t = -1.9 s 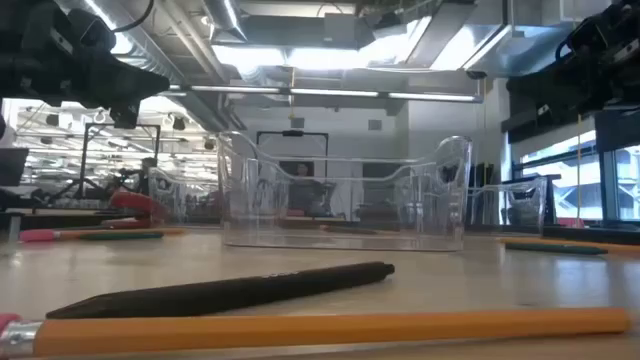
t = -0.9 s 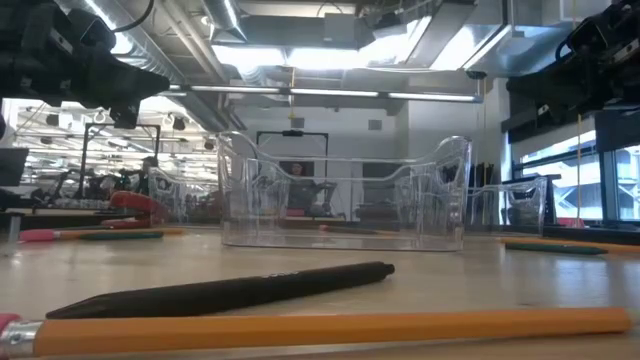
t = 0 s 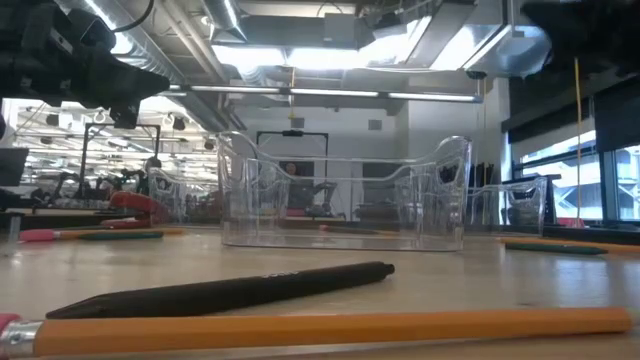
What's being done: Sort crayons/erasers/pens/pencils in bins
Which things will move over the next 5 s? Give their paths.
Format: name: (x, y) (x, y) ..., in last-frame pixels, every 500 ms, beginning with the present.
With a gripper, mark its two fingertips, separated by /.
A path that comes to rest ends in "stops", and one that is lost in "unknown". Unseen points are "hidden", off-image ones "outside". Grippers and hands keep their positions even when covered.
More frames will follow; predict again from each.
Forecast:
robot's left gripper: (167, 84)/(167, 84) (167, 84)/(167, 84) (168, 84)/(168, 84) (168, 14)/(168, 14) (217, 6)/(217, 6) outside outside outside outside stops
robot's right gripper: outside outside (462, 35)/(462, 35) (497, 47)/(497, 47) (548, 66)/(549, 66) (551, 73)/(558, 80) outside outside outside outside outside

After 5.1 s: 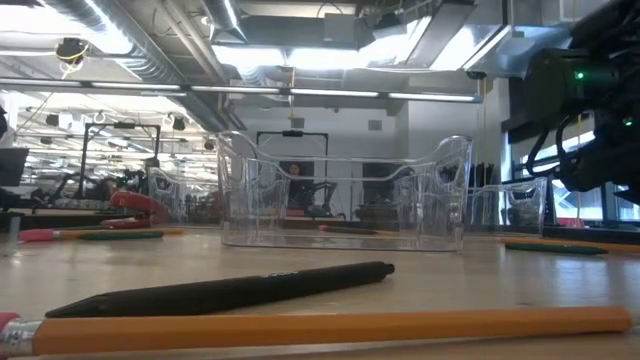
orange pencil with pink eraser: (578, 245) (556, 212) (538, 147) (489, 113) (470, 144) (462, 173) (463, 199) (464, 226) (464, 231) stops
robot's right gripper: outside outside (608, 147)/(611, 148) (545, 119)/(546, 120) (508, 142)/(509, 142) (507, 186)/(507, 186) (509, 204)/(509, 203) (505, 209)/(507, 206) (489, 169)/(492, 167) (484, 91)/(480, 98) (511, 118)/(502, 128)

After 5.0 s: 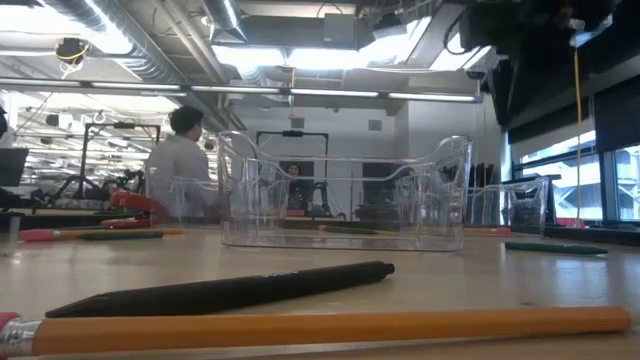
dark green pen: (555, 248) (555, 248) (558, 248) (558, 248) (557, 248) (554, 245) (546, 236) (545, 226) (570, 244) (575, 248) (575, 248)
robot's right gripper: (511, 118)/(502, 128) (541, 202)/(532, 206) (548, 245)/(539, 244) (543, 255)/(538, 253) (544, 256)/(542, 255) (544, 256)/(543, 256) (520, 235)/(520, 235) (525, 225)/(525, 225) (559, 251)/(558, 251) (562, 255)/(560, 254) (563, 256)/(561, 255)

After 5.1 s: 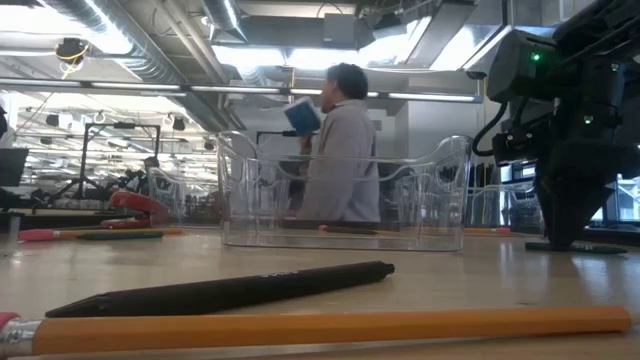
dark green pen: (575, 248) (572, 246) (559, 235) (541, 208) (489, 150) (436, 93) (410, 146) (383, 199) (377, 222) (375, 237) (375, 237)
robot's left gripper: outside outside outside outside outside outside outside outside outside (240, 5)/(240, 5) (186, 48)/(186, 48)
robot's right gripper: (564, 256)/(563, 255) (556, 254)/(556, 254) (540, 239)/(540, 239) (529, 209)/(529, 210) (500, 149)/(500, 150) (415, 88)/(416, 90) (359, 144)/(359, 145) (363, 208)/(363, 208) (363, 207)/(363, 208) (340, 176)/(340, 178) (313, 87)/(313, 93)

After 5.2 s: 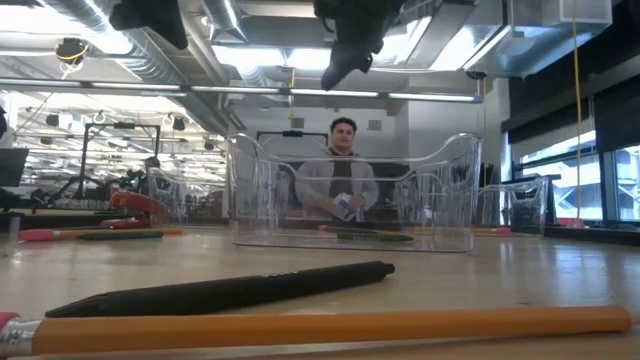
black pen: (82, 228) (82, 228) (82, 228) (82, 228) (82, 228) (82, 228) (82, 228) (82, 228) (82, 228) (86, 217) (130, 179)
robot's left gripper: (183, 48)/(184, 48) (146, 72)/(156, 67) (106, 130)/(119, 131) (93, 196)/(108, 198) (90, 221)/(104, 222) (97, 223)/(111, 224) (97, 232)/(111, 233) (100, 233)/(105, 234) (100, 234)/(102, 234) (114, 219)/(117, 219) (157, 175)/(159, 174)
robot's right gripper: (323, 83)/(324, 88) (330, 86)/(331, 91) (350, 31)/(348, 38) (359, 10)/(357, 19) stops

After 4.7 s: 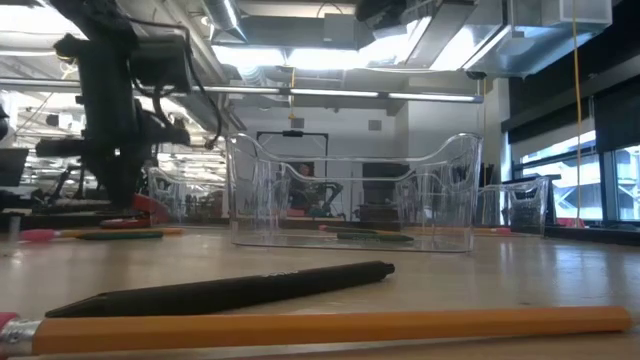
black pen: (88, 209) (159, 158) (204, 125) (209, 140) (202, 179) (202, 201) (200, 219) stops
robot's left gripper: (126, 205)/(128, 205) (189, 148)/(191, 146) (228, 99)/(229, 98) (231, 110)/(232, 110) (232, 164)/(232, 164) (229, 188)/(229, 189) (227, 194)/(228, 196) (229, 185)/(231, 186) (220, 125)/(223, 123) (129, 128)/(135, 123) (101, 156)/(106, 154)

